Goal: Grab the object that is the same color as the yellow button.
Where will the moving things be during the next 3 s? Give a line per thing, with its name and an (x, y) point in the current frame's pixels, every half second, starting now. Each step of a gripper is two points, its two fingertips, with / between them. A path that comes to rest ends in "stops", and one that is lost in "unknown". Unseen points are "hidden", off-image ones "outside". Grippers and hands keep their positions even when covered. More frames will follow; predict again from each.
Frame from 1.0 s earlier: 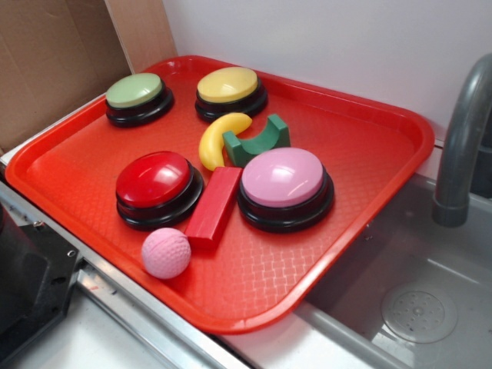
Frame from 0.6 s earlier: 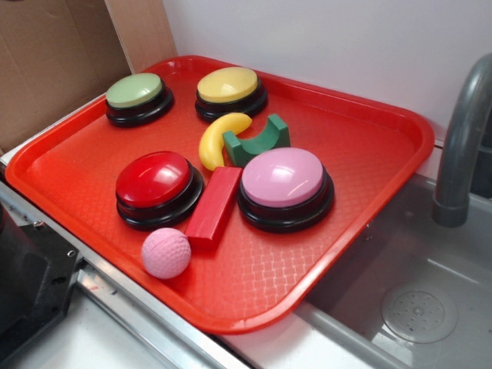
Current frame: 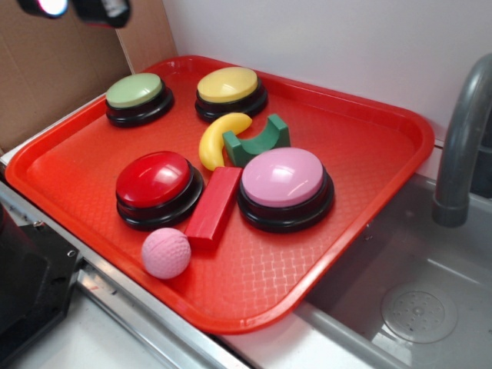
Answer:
yellow toy banana: (220, 137) (220, 137) (220, 137) (214, 138) (208, 138) (197, 131) (185, 105)
robot's right gripper: (72, 20)/(123, 25) (157, 79)/(214, 79) (176, 116)/(231, 118) (179, 136)/(233, 139) (188, 139)/(225, 141) (187, 137)/(219, 140) (181, 66)/(211, 74)

